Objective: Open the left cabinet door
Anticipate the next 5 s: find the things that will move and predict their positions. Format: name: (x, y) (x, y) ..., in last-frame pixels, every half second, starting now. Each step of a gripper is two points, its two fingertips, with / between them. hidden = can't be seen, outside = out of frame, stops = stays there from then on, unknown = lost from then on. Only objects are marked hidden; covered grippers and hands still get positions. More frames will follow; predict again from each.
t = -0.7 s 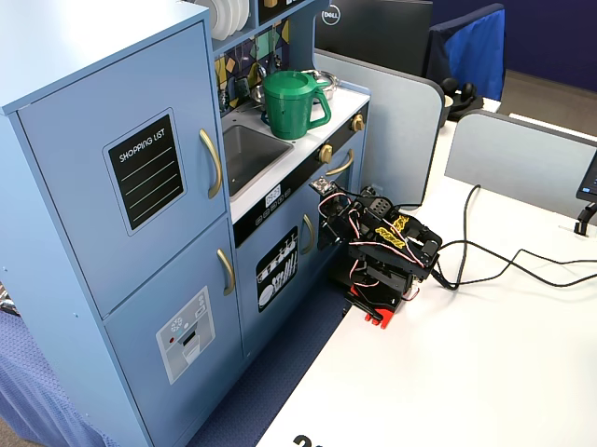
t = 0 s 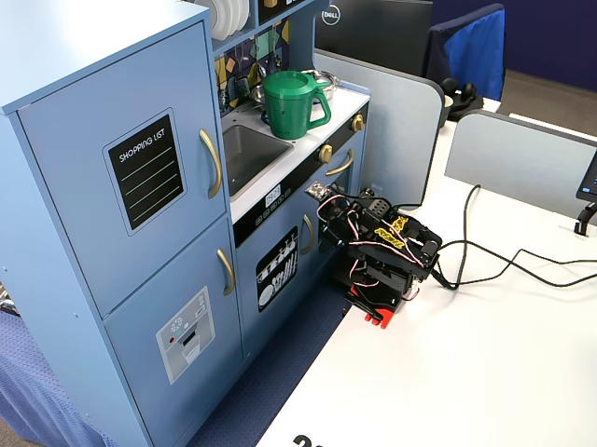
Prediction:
blue cabinet door with shopping list: (133, 162) (133, 162) (133, 162) (133, 162) (133, 162) (133, 162) (137, 164) (142, 166) (147, 169) stops
black robot gripper: (320, 250)/(324, 252) (295, 218)/(296, 224) (271, 186)/(269, 197) (248, 172)/(246, 186) (234, 166)/(233, 181) (224, 174)/(223, 190) (225, 181)/(223, 199) (234, 186)/(230, 207) (243, 192)/(238, 215) (252, 187)/(247, 209) (261, 176)/(258, 193)

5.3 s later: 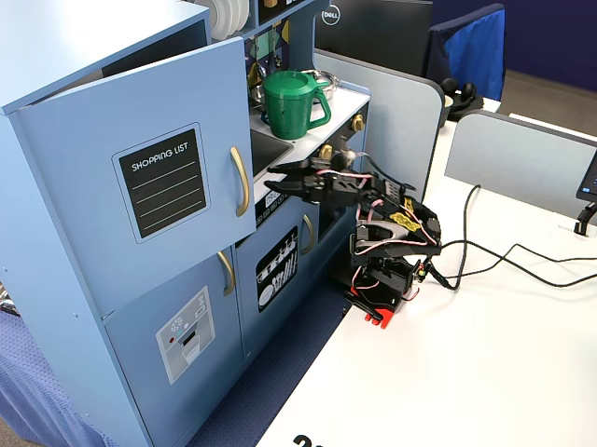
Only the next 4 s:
blue cabinet door with shopping list: (151, 171) (158, 180) (165, 188) (173, 197) (173, 202) stops
black robot gripper: (267, 170)/(264, 183) (262, 186)/(260, 201) (258, 203)/(256, 219) (254, 220)/(252, 237) (241, 207)/(239, 224) (275, 205)/(276, 214) (308, 242)/(312, 245) (313, 245)/(316, 248) (316, 247)/(319, 250)

